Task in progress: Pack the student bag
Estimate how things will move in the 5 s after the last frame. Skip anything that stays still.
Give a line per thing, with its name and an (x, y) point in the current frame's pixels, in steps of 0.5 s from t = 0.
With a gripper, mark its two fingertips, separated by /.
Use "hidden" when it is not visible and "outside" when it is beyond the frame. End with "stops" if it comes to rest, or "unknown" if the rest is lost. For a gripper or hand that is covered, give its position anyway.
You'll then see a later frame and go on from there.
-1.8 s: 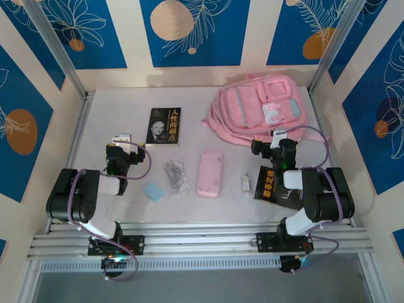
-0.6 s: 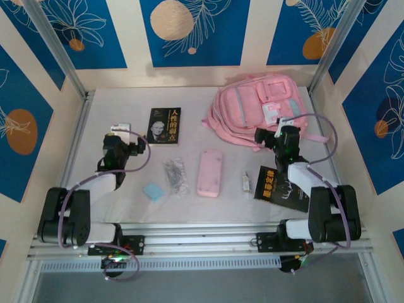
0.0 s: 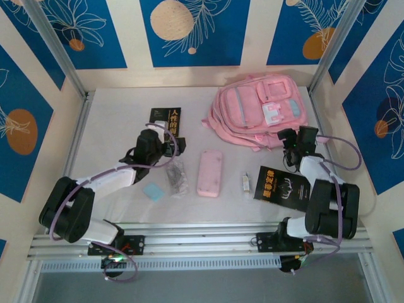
pink backpack: (258, 110) (247, 110) (237, 110) (226, 112) (226, 113) (231, 114) (236, 114) (240, 115) stops
robot's left gripper: (162, 137)/(182, 139) (182, 147)/(200, 150) (210, 149)/(227, 156) (221, 145)/(235, 150) (225, 143)/(236, 148) (227, 143)/(234, 146) (231, 141)/(236, 144) (235, 142)/(235, 142) (235, 144)/(235, 144) (226, 144)/(226, 144) (209, 136)/(209, 136)
robot's right gripper: (281, 135)/(288, 153) (280, 132)/(282, 143) (270, 130)/(270, 131) (245, 131)/(246, 132) (245, 135)/(245, 136) (246, 140)/(246, 141) (248, 139)/(248, 140) (252, 139)/(252, 140) (254, 140)/(254, 141) (256, 141)/(256, 142) (260, 135)/(260, 136)

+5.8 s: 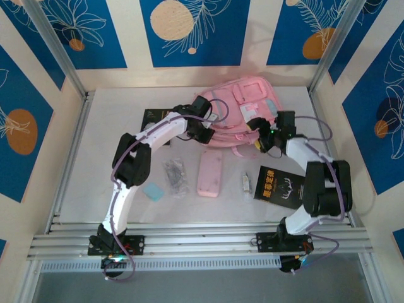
pink backpack: (239, 113) (239, 113) (238, 114) (237, 113) (240, 114) (242, 119) (245, 122) (245, 122) (240, 122) (229, 122) (228, 121)
pink pencil case: (210, 174) (210, 174) (210, 174) (210, 175) (210, 176) (212, 183) (212, 187) stops
robot's left gripper: (208, 141)/(208, 141) (211, 147)/(211, 147) (204, 145)/(204, 145) (188, 132)/(188, 132) (209, 145)/(209, 145) (225, 153)/(225, 153) (229, 154)/(229, 154) (220, 152)/(220, 153) (204, 142)/(204, 142) (206, 157)/(206, 157) (220, 148)/(220, 148)
robot's right gripper: (248, 126)/(255, 141) (224, 136)/(229, 152) (225, 141)/(226, 142) (231, 135)/(232, 135) (246, 136)/(247, 137) (248, 134)/(259, 150) (240, 145)/(246, 163) (248, 153)/(249, 154) (254, 145)/(255, 146) (256, 140)/(257, 140) (255, 127)/(269, 140)

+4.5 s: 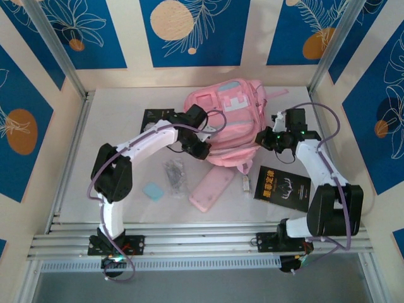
pink backpack: (229, 122) (228, 121) (228, 119) (227, 118) (225, 117) (225, 116) (224, 117) (222, 118) stops
black book with antlers: (282, 189) (282, 189) (282, 189) (282, 189) (282, 189) (282, 189) (282, 189) (282, 189) (281, 188) (275, 185) (268, 183)
small wrapped white stationery item: (246, 183) (246, 183) (246, 183) (246, 183) (246, 183) (246, 183) (246, 183) (246, 183) (245, 183) (239, 182) (234, 181)
robot's left gripper: (206, 157)/(206, 157) (220, 148)/(220, 148) (224, 146)/(224, 146) (220, 151)/(220, 151) (193, 140)/(193, 140) (183, 124)/(183, 124) (162, 120)/(180, 123) (178, 143)/(195, 140) (227, 166)/(242, 167) (239, 169)/(254, 171) (237, 173)/(250, 177)
robot's right gripper: (256, 140)/(256, 140) (255, 126)/(269, 140) (247, 146)/(256, 164) (248, 147)/(248, 147) (249, 144)/(249, 145) (244, 140)/(244, 142) (229, 141)/(241, 153) (255, 150)/(275, 162) (301, 171)/(314, 192) (289, 173)/(299, 194) (280, 167)/(294, 184)

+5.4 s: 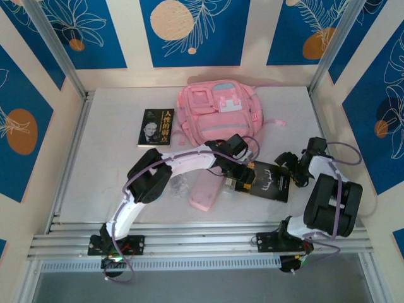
black book with antlers: (263, 181) (261, 177) (258, 177) (266, 175) (279, 170) (276, 169) (274, 168) (277, 166) (278, 156) (278, 150) (278, 150)
robot's left gripper: (240, 179)/(251, 183) (240, 177)/(251, 181) (238, 176)/(250, 180) (239, 175)/(253, 179) (244, 176)/(259, 174) (250, 173)/(263, 165) (257, 168)/(258, 167) (264, 162)/(265, 162) (264, 142)/(264, 141) (251, 143)/(251, 142) (252, 140)/(252, 140)
robot's right gripper: (278, 164)/(291, 178) (275, 160)/(286, 170) (278, 166)/(281, 168) (296, 172)/(296, 172) (298, 172)/(299, 172) (291, 173)/(292, 174) (291, 170)/(292, 175) (296, 153)/(306, 174) (284, 132)/(296, 149) (273, 142)/(283, 161) (262, 158)/(263, 180)

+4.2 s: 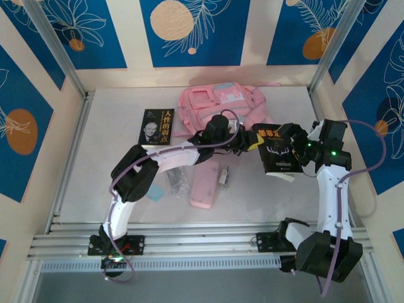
pink backpack: (223, 114) (220, 115) (216, 115) (213, 116) (213, 116) (213, 116) (213, 115) (212, 114) (214, 117) (217, 120) (218, 121)
black book with portrait: (156, 128) (156, 128) (156, 128) (156, 128) (156, 128) (156, 128) (156, 128) (155, 128) (153, 131) (151, 134) (151, 135)
black book with antlers: (278, 150) (278, 150) (278, 151) (277, 150) (274, 143) (271, 137) (272, 134) (275, 134) (262, 133) (249, 132) (233, 125)
robot's left gripper: (261, 141)/(262, 140) (251, 141)/(252, 140) (252, 139)/(253, 138) (248, 149)/(253, 137) (230, 151)/(243, 150) (210, 129)/(223, 140) (203, 126)/(214, 142) (212, 134)/(212, 134) (219, 123)/(219, 123) (224, 107)/(224, 107) (227, 102)/(227, 102)
robot's right gripper: (280, 132)/(293, 149) (268, 149)/(274, 169) (265, 155)/(265, 172) (276, 154)/(276, 157) (275, 146)/(276, 149) (271, 147)/(272, 150) (271, 146)/(273, 148) (275, 146)/(276, 148) (284, 148)/(285, 151) (253, 146)/(254, 148) (223, 129)/(225, 130)

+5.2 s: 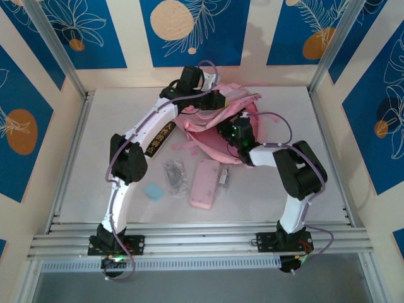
black book with portrait: (151, 135) (151, 135) (150, 136) (150, 136) (150, 136) (150, 136) (149, 137) (148, 138) (148, 138) (161, 136) (171, 137)
robot's left gripper: (227, 103)/(227, 103) (227, 104)/(227, 104) (220, 111)/(228, 110) (158, 104)/(169, 101) (133, 124)/(145, 120) (135, 136)/(146, 133) (137, 144)/(147, 140) (136, 144)/(146, 141) (127, 130)/(143, 122) (139, 140)/(151, 127) (157, 134)/(165, 124)
robot's right gripper: (219, 123)/(220, 124) (221, 127)/(227, 138) (235, 142)/(246, 152) (202, 133)/(214, 140) (168, 137)/(178, 142) (160, 139)/(169, 143) (160, 139)/(167, 143) (161, 139)/(161, 139) (152, 134)/(152, 135) (169, 124)/(169, 124) (178, 130)/(179, 130)

